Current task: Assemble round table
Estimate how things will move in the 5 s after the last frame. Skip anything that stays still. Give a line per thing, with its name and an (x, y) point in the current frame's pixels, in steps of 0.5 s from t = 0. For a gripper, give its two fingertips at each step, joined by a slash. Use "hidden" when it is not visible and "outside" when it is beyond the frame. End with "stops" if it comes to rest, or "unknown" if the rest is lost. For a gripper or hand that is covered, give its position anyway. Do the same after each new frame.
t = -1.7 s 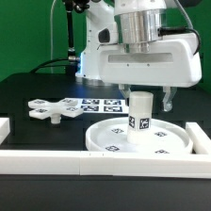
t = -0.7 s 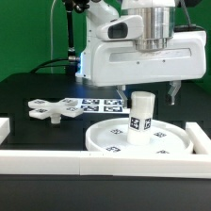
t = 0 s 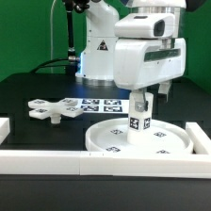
gripper: (143, 110)/(160, 104) (145, 111)/(152, 103) (153, 112)/(140, 104) (152, 115)/(131, 106) (145, 115)/(132, 108) (144, 115)/(132, 109) (135, 114)/(136, 107) (132, 113)/(142, 107) (129, 111)/(148, 108) (129, 110)/(151, 110) (130, 109)/(152, 111)

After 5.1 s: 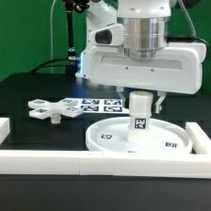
gripper: (131, 109)/(152, 111) (126, 108)/(159, 113) (123, 96)/(157, 96) (123, 96)/(157, 96) (70, 95)/(103, 93) (62, 95)/(95, 93) (37, 95)/(70, 93) (36, 97)/(68, 95) (38, 101)/(68, 99) (40, 103)/(70, 100) (38, 103)/(68, 100)

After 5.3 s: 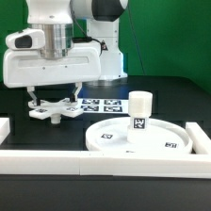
white cross-shaped table base: (55, 109) (55, 109) (55, 109) (55, 109) (56, 109) (62, 105) (102, 85) (131, 76) (136, 72) (142, 67) (143, 72)
gripper: (39, 105)/(69, 102) (40, 107)/(69, 104) (40, 109)/(69, 106) (41, 111)/(70, 107) (45, 111)/(65, 108) (51, 107)/(71, 104) (91, 86)/(112, 83) (119, 77)/(141, 75) (126, 69)/(148, 66) (129, 67)/(152, 64) (130, 73)/(153, 71)

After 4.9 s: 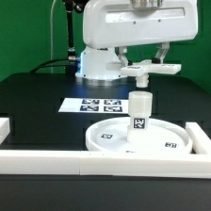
white cross-shaped table base: (143, 70) (142, 77) (141, 78) (141, 84) (140, 88) stops
gripper: (130, 72)/(153, 69) (128, 79)/(151, 76) (129, 80)/(152, 77) (129, 87)/(151, 84) (128, 90)/(150, 86) (128, 90)/(150, 86) (128, 89)/(150, 86) (128, 90)/(153, 88) (132, 89)/(152, 91) (137, 88)/(146, 92) (141, 88)/(141, 93)

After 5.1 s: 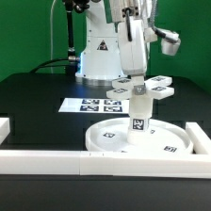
gripper: (142, 88)/(141, 93) (141, 77)/(143, 84) (141, 71)/(146, 76) (136, 72)/(165, 73) (134, 73)/(170, 70) (131, 75)/(167, 69) (132, 78)/(160, 71) (135, 79)/(152, 71) (142, 83)/(143, 75) (141, 89)/(141, 79) (140, 94)/(141, 83)

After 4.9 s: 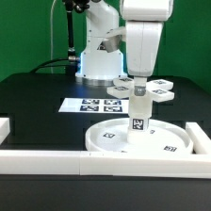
gripper: (140, 93)/(141, 83) (139, 94)/(140, 85) (138, 93)/(140, 86) (133, 93)/(147, 87) (127, 92)/(150, 89) (128, 91)/(152, 90) (130, 90)/(154, 92) (134, 90)/(151, 94) (139, 90)/(144, 95) (143, 89)/(140, 95) (145, 82)/(143, 90)

